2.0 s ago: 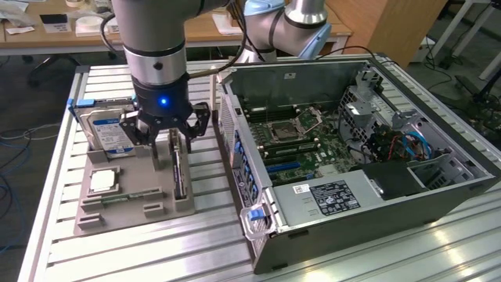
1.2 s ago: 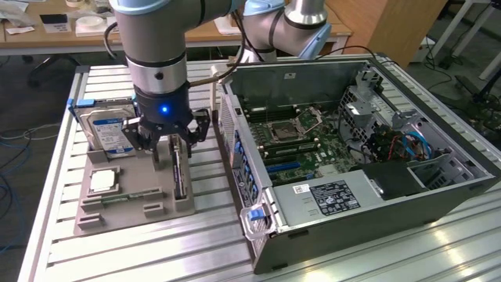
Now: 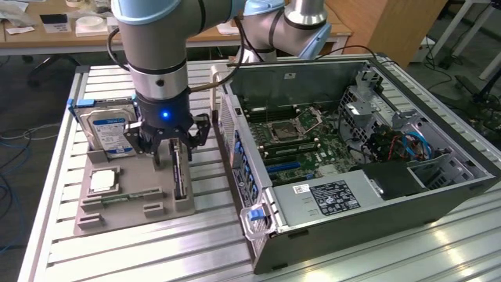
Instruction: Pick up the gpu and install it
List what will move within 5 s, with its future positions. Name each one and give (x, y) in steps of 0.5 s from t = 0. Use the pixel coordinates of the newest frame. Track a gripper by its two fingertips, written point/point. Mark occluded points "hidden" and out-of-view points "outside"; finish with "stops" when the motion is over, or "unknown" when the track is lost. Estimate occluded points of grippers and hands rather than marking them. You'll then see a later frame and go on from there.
gripper: (188, 159)/(159, 163) (188, 160)/(159, 164) (188, 163)/(160, 167) (189, 166)/(161, 170) (189, 169)/(162, 173) (190, 171)/(162, 175) (190, 171)/(162, 175) (188, 171)/(165, 175) (186, 172)/(167, 175) (184, 173)/(169, 175) (182, 173)/(172, 175)

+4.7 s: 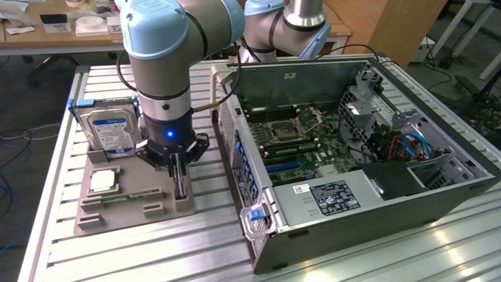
graphics card with black cooler: (178, 165) (177, 165) (177, 165) (177, 165) (177, 165) (177, 164) (177, 162) (176, 158) (175, 155) (175, 151) (174, 147)
gripper: (183, 173)/(171, 175) (181, 173)/(172, 174) (182, 173)/(173, 174) (182, 173)/(173, 174) (182, 173)/(173, 174) (182, 172)/(172, 173) (181, 170)/(172, 171) (181, 167)/(171, 168) (181, 163)/(171, 164) (180, 159)/(170, 161) (180, 156)/(170, 157)

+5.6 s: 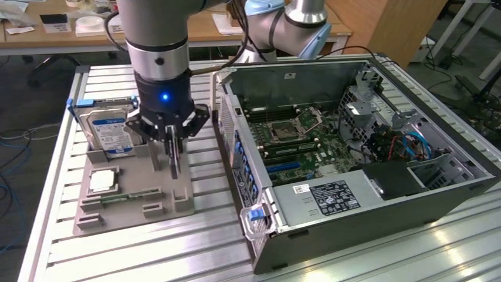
graphics card with black cooler: (173, 141) (172, 136) (171, 129) (169, 120) (168, 112) (167, 107) (166, 100) (165, 93) (163, 86) (163, 80) (165, 80)
gripper: (179, 151)/(169, 152) (178, 146)/(168, 147) (178, 142)/(167, 143) (176, 130)/(165, 132) (175, 120)/(163, 121) (174, 114)/(162, 115) (173, 106)/(161, 107) (172, 99)/(160, 100) (171, 91)/(158, 92) (170, 87)/(158, 87) (171, 86)/(158, 87)

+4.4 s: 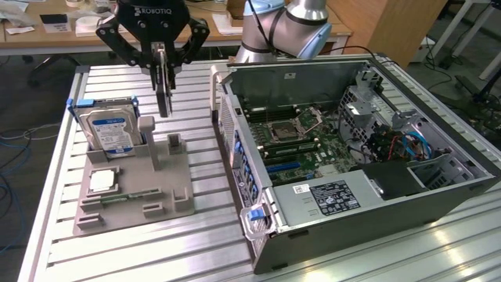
graphics card with black cooler: (162, 80) (165, 80) (168, 79) (171, 79) (175, 78) (178, 78) (183, 78) (188, 78) (194, 78) (201, 77) (208, 77)
gripper: (170, 87)/(158, 87) (170, 86)/(158, 87) (173, 86)/(160, 87) (177, 86)/(164, 87) (181, 86)/(168, 86) (185, 85)/(172, 86) (188, 85)/(176, 86) (193, 85)/(181, 86) (198, 84)/(186, 85) (204, 84)/(192, 85) (210, 83)/(198, 84)

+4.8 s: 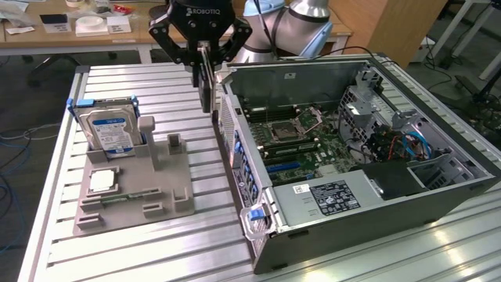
graphics card with black cooler: (205, 77) (212, 76) (218, 76) (225, 75) (232, 75) (238, 74) (245, 74) (252, 74) (259, 73) (266, 73) (273, 73)
gripper: (207, 84)/(195, 84) (213, 83)/(201, 84) (219, 83)/(208, 83) (226, 82)/(214, 83) (232, 82)/(221, 82) (239, 81)/(228, 82) (245, 81)/(234, 81) (252, 80)/(241, 81) (258, 80)/(247, 80) (264, 79)/(254, 80) (270, 79)/(260, 79)

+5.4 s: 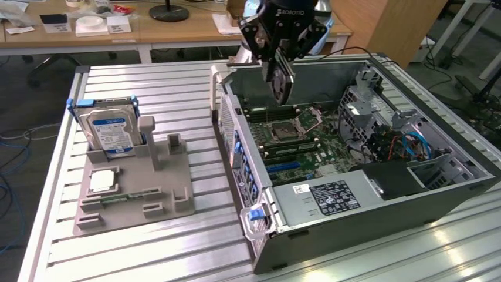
graphics card with black cooler: (279, 72) (286, 72) (292, 71) (298, 71) (303, 70) (309, 70) (315, 70) (321, 70) (328, 70) (337, 69) (346, 68)
gripper: (276, 78)/(265, 79) (282, 78)/(272, 78) (287, 77)/(277, 78) (293, 77)/(283, 78) (299, 77)/(289, 77) (305, 76)/(295, 77) (309, 76)/(300, 76) (314, 75)/(305, 76) (321, 75)/(312, 76) (329, 74)/(320, 75) (339, 74)/(330, 74)

